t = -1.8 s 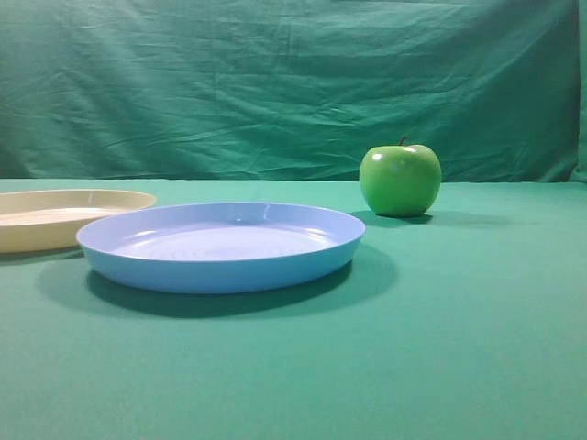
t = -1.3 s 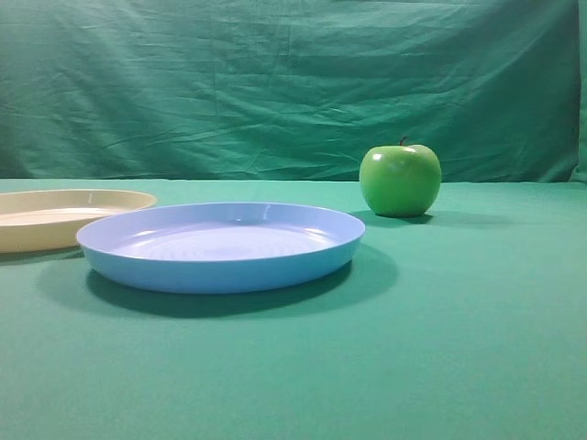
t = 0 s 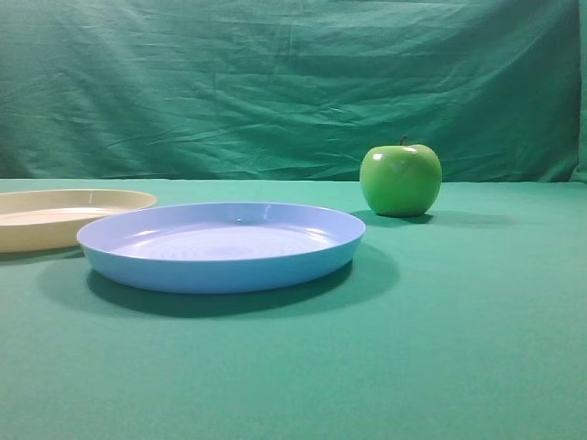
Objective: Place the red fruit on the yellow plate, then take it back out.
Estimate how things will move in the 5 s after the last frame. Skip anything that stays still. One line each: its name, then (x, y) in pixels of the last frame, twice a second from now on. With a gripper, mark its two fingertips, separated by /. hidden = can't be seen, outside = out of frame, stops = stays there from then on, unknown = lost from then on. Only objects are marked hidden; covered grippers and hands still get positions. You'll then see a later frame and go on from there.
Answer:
red fruit: hidden hidden hidden hidden (585, 150) (487, 86) (316, 67) (160, 131) (50, 181) (37, 191) (29, 199)
black robot gripper: outside outside outside (585, 244)/(585, 233) (581, 212)/(585, 198) (467, 113)/(501, 93) (287, 91)/(339, 68) (130, 151)/(182, 132) (16, 202)/(73, 186) (1, 199)/(89, 179) (3, 100)/(100, 91)

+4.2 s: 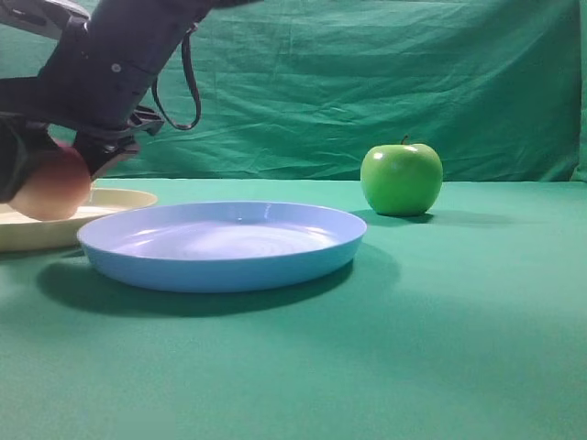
red fruit: (49, 181) (30, 198) stops
black robot gripper: (2, 203)/(86, 181) (0, 196)/(91, 178) (5, 32)/(106, 29) outside outside outside outside outside outside outside outside

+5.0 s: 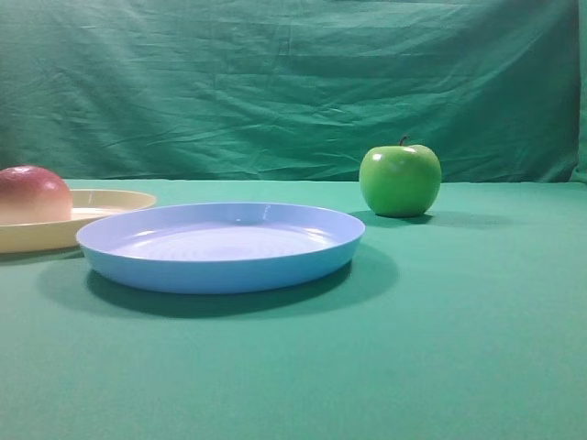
red fruit: (29, 199) (29, 199) (29, 199) (29, 199) (29, 199) (29, 199) (29, 199) (29, 199) (29, 199) (29, 199) (55, 180)
black robot gripper: outside outside outside outside outside outside outside (183, 28)/(199, 29) (60, 79)/(108, 82) (0, 160)/(85, 160) (26, 195)/(96, 185)

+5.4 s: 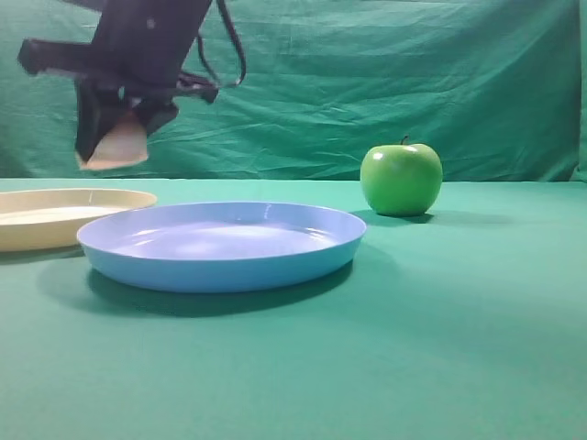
red fruit: (112, 137) (232, 37) (419, 36) (584, 169) (585, 215) hidden hidden hidden hidden hidden hidden
black robot gripper: (83, 161)/(136, 141) (206, 54)/(255, 33) (388, 56)/(445, 27) (566, 194)/(585, 179) (557, 216)/(585, 208) (535, 131)/(585, 128) outside outside outside outside outside

